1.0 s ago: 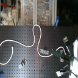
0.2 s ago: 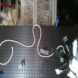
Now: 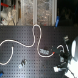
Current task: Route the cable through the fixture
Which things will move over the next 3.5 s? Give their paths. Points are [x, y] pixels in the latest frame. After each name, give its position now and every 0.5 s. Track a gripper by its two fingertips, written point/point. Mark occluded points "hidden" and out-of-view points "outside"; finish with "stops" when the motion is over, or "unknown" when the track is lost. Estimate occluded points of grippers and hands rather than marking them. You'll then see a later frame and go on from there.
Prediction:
robot gripper: [65, 58]/[64, 59] [62, 58]/[61, 60] [58, 59]/[57, 60] [58, 57]/[56, 58] [58, 55]/[56, 56] [59, 54]/[57, 55] [59, 52]/[57, 53] [59, 52]/[57, 52]

